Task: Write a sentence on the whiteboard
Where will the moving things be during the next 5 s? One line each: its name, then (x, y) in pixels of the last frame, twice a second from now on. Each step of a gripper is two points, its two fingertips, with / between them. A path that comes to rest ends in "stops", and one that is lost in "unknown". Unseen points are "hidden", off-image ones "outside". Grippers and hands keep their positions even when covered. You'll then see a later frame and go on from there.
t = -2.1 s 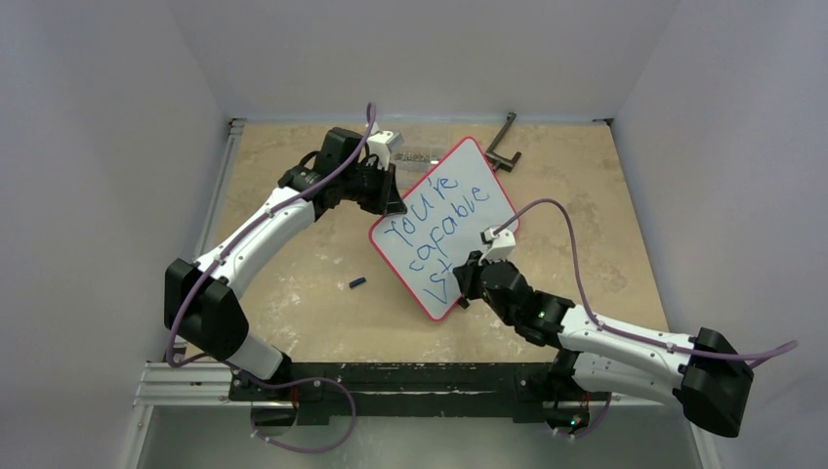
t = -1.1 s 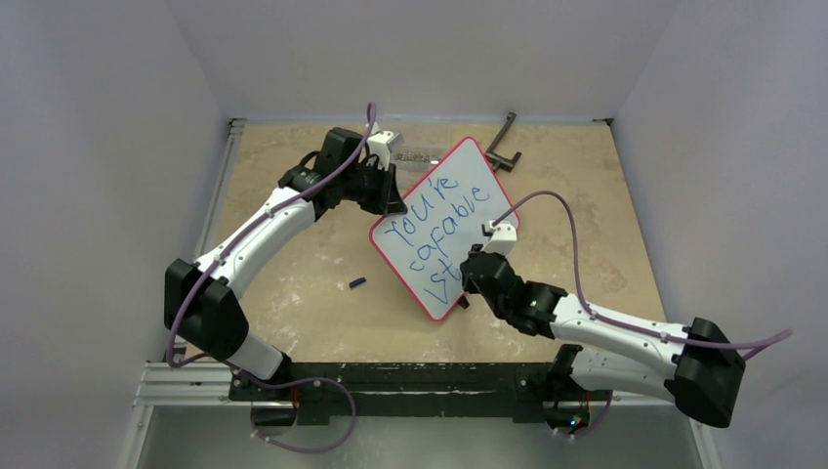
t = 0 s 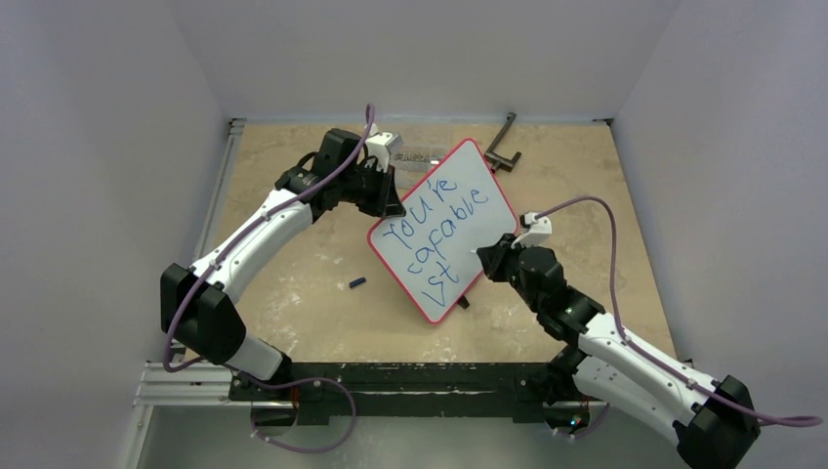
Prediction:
whiteboard marker: (488, 254) (471, 258) (468, 257) (476, 264) (477, 266) (479, 258) (481, 249) (483, 241) (481, 245) (476, 247) (479, 252)
robot's right gripper: (480, 249)/(483, 249) (464, 252)/(466, 252) (461, 252)/(464, 252) (468, 261)/(471, 261) (470, 263)/(473, 263) (466, 253)/(468, 253) (465, 244)/(468, 244) (477, 236)/(479, 236) (475, 240)/(478, 240) (470, 243)/(472, 243) (472, 251)/(474, 251)

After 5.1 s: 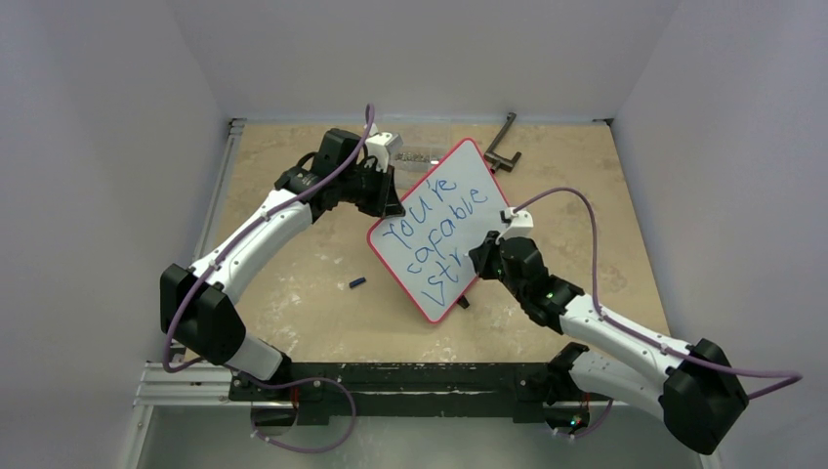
whiteboard marker: (480, 254) (481, 245) (479, 245) (478, 247) (479, 247) (480, 243) (481, 238) (481, 237) (487, 246) (483, 237) (485, 230)
robot's right gripper: (473, 251)/(475, 251) (476, 242)/(478, 243) (472, 240)/(475, 240) (470, 246)/(473, 246) (471, 249)/(474, 249) (474, 250)/(477, 250) (476, 236)/(479, 236) (475, 235)/(478, 235) (481, 247)/(484, 247) (476, 234)/(479, 235) (478, 225)/(481, 225)

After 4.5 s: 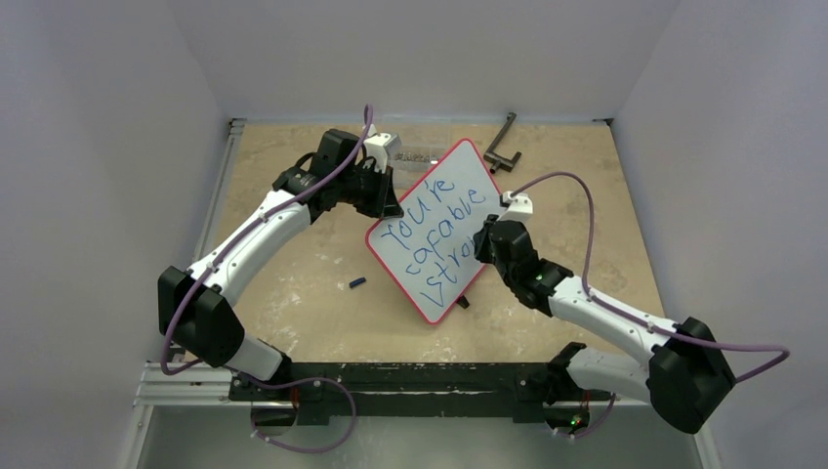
whiteboard marker: (483, 237) (484, 230) (489, 234) (494, 232) (500, 225) (506, 218) (500, 214) stops
robot's right gripper: (476, 235)/(480, 236) (478, 225)/(481, 225) (482, 230)/(485, 230) (485, 235)/(488, 236) (501, 220)/(504, 221) (499, 214)/(502, 214) (493, 210)/(496, 211) (489, 208)/(491, 208) (489, 217)/(491, 218) (492, 219)/(495, 219) (492, 208)/(495, 209)

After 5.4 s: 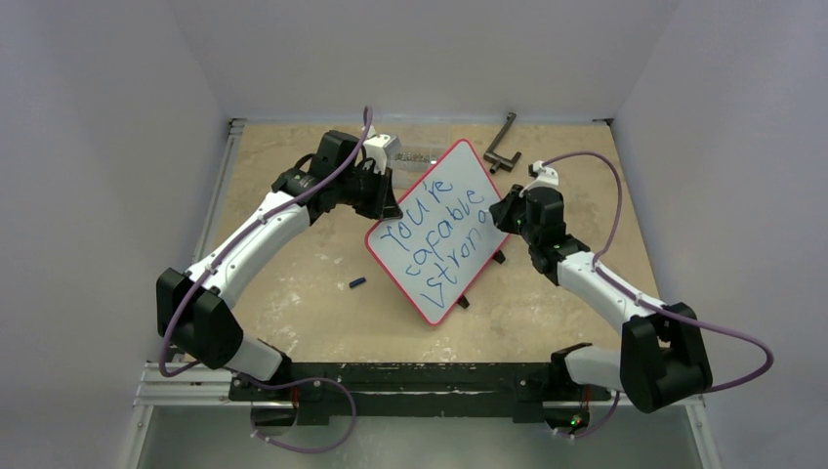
whiteboard marker: (499, 211) (503, 220) (507, 232) (503, 232) (499, 233) (505, 229) (514, 224) stops
robot's left gripper: (397, 212)/(399, 213) (397, 212)/(398, 213) (396, 212)/(398, 212) (396, 212)/(398, 213) (396, 212)/(398, 213) (396, 212)/(398, 213) (393, 219)/(395, 219) (392, 219)/(394, 219) (389, 221)/(392, 222) (383, 224)/(389, 225) (377, 223)/(386, 225)
robot's right gripper: (492, 208)/(495, 208) (495, 218)/(498, 219) (499, 230)/(501, 230) (495, 232)/(498, 232) (491, 228)/(494, 228) (498, 225)/(500, 225) (510, 219)/(513, 220) stops

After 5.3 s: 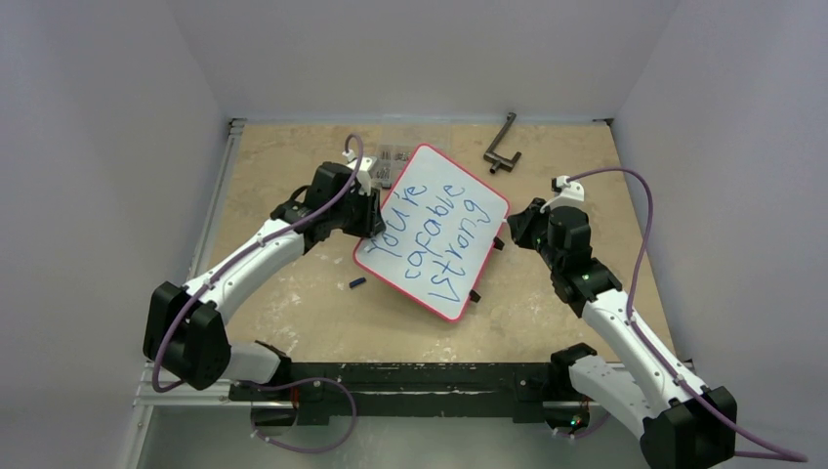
red-framed whiteboard: (433, 233) (434, 231) (436, 231) (436, 231) (436, 231) (436, 231) (440, 228) (443, 223) (448, 223) (454, 224) (471, 225)
robot's left gripper: (374, 225)/(384, 227) (379, 234)/(394, 239) (364, 228)/(395, 241) (338, 251)/(370, 266) (336, 275)/(365, 287) (345, 263)/(366, 286) (350, 268)/(364, 292) (349, 254)/(366, 278) (335, 236)/(358, 251) (375, 204)/(397, 215) (405, 196)/(425, 208)

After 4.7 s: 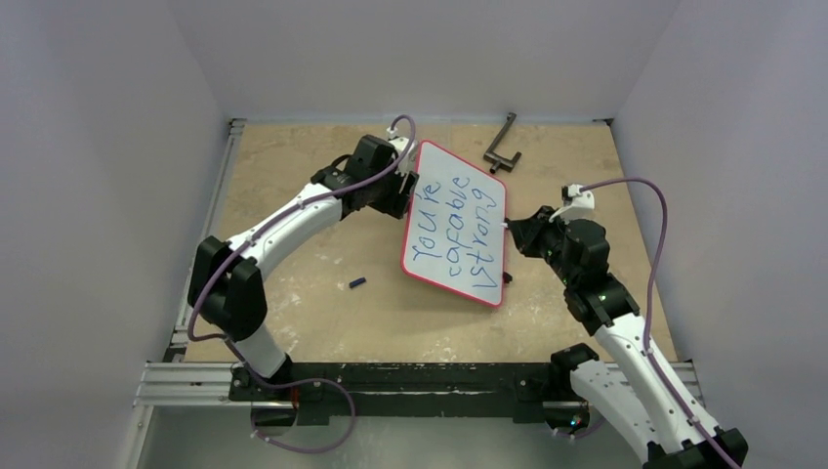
red-framed whiteboard: (455, 224) (475, 225) stops
robot's left gripper: (385, 197)/(407, 208) (403, 200)/(424, 213) (360, 260)/(381, 274) (349, 271)/(373, 277) (358, 274)/(375, 277) (349, 285)/(376, 287) (346, 285)/(369, 285) (363, 303)/(378, 302) (358, 312)/(377, 312) (359, 296)/(378, 301) (370, 303)/(381, 307)

